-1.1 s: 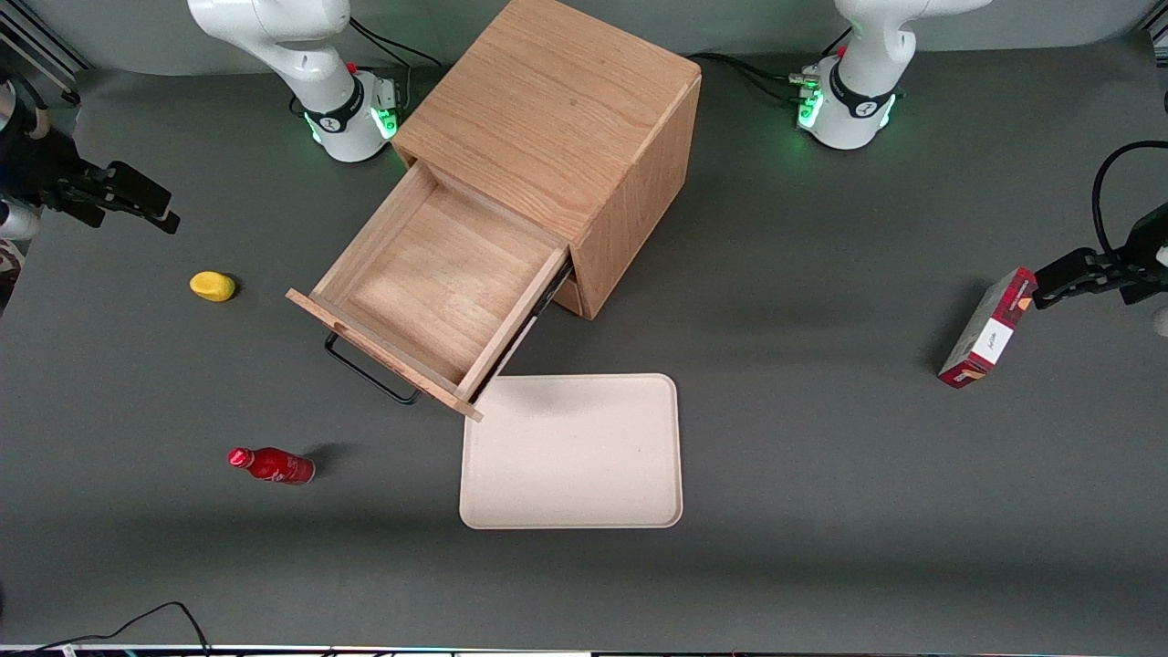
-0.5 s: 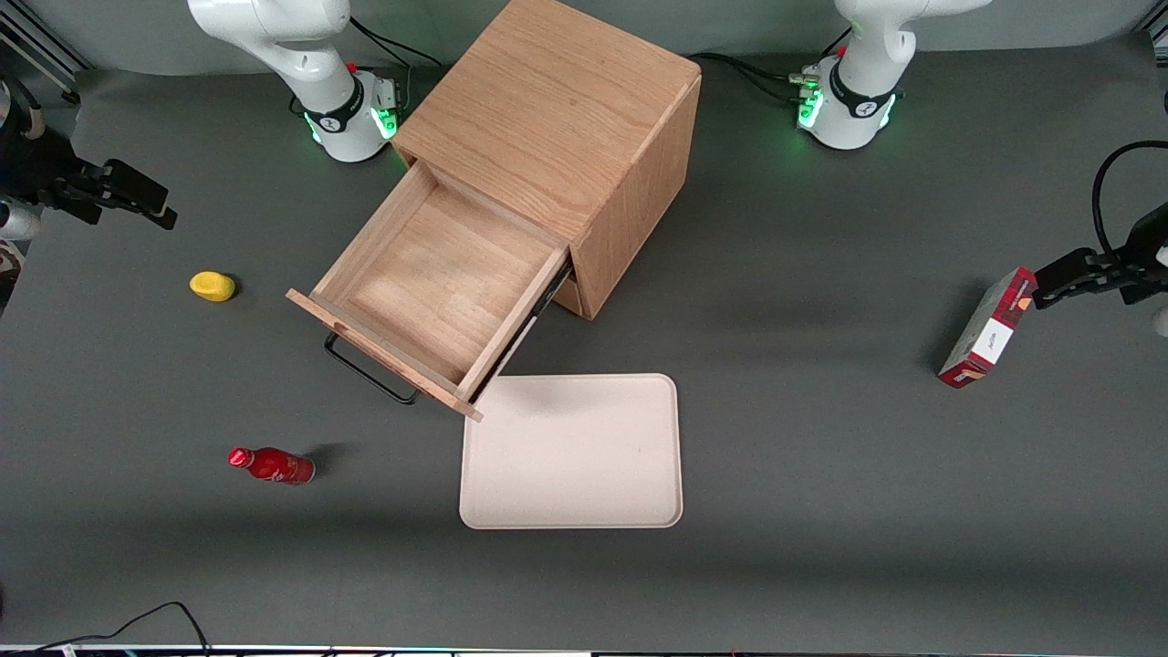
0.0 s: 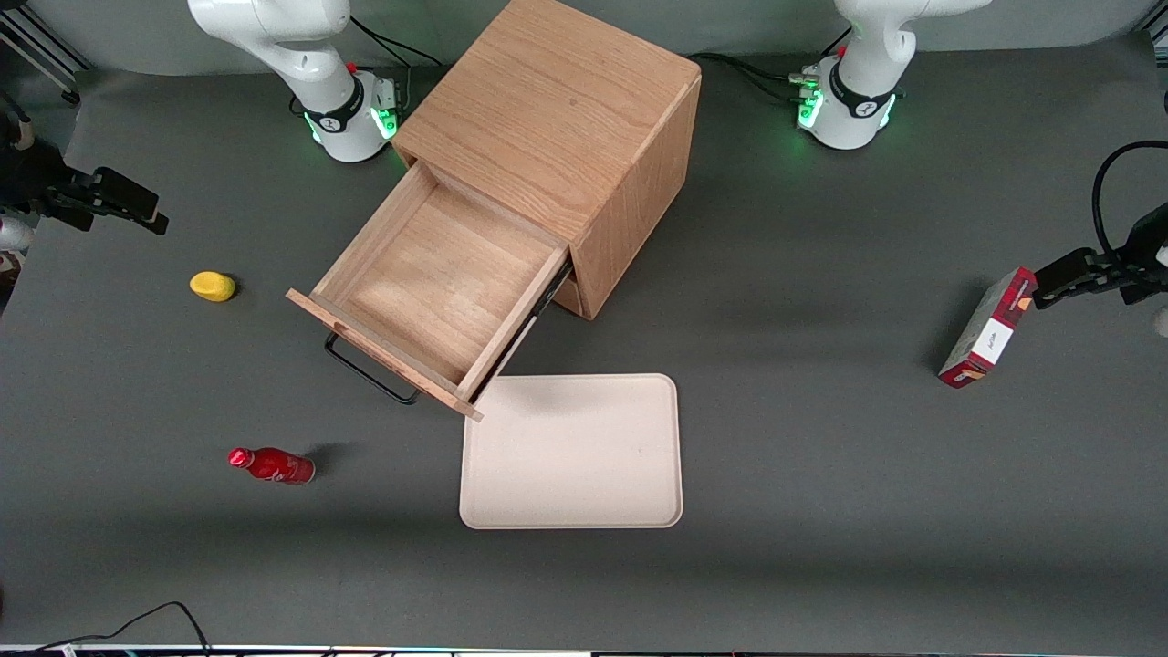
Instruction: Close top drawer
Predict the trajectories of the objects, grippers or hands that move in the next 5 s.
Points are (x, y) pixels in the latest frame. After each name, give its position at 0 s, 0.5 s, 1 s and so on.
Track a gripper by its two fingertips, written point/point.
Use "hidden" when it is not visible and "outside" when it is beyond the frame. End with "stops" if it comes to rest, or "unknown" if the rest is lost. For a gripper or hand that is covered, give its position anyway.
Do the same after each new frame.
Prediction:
gripper: (96, 226)/(164, 229) (100, 226)/(169, 227) (149, 297)/(223, 287) (198, 324)/(270, 308) (212, 342)/(268, 290) (215, 353)/(265, 295) (259, 373)/(301, 320) (308, 386)/(343, 340) (325, 395)/(360, 351) (333, 402)/(368, 360) (340, 399)/(377, 360)

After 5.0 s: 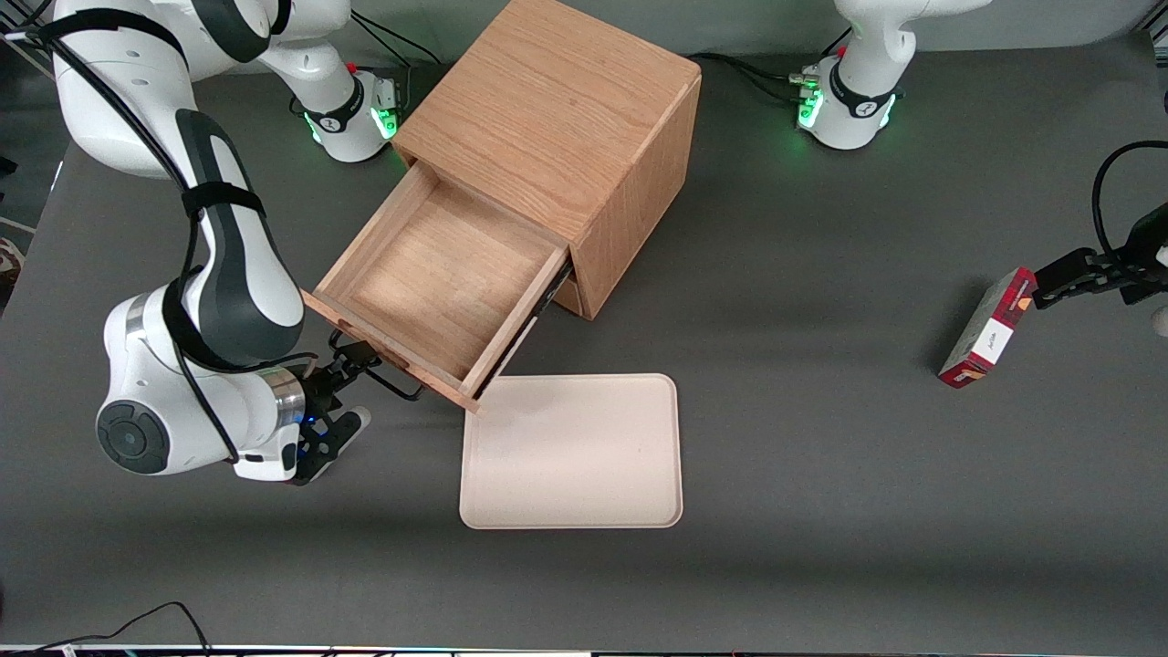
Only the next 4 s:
wooden top drawer: (442, 281) (465, 250) (487, 222) (504, 198) (520, 176) (532, 162) (540, 152) stops
gripper: (340, 399)/(377, 360) (370, 371)/(406, 333) (384, 331)/(419, 294) (402, 305)/(438, 271) (419, 276)/(455, 242) (433, 255)/(468, 222) (441, 243)/(477, 211) (427, 257)/(466, 221) (340, 226)/(395, 185)

